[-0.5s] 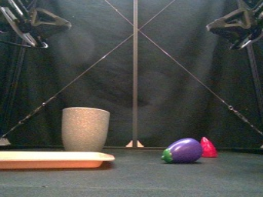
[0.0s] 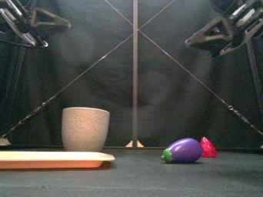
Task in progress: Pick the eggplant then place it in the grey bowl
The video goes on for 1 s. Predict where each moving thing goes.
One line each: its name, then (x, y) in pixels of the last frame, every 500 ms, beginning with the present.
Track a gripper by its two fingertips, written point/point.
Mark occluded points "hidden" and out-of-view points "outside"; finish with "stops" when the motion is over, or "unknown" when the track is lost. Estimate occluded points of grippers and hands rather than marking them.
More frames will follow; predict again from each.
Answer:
right gripper: (185, 42)/(187, 44) (192, 96)/(173, 106) (198, 139)/(178, 138)

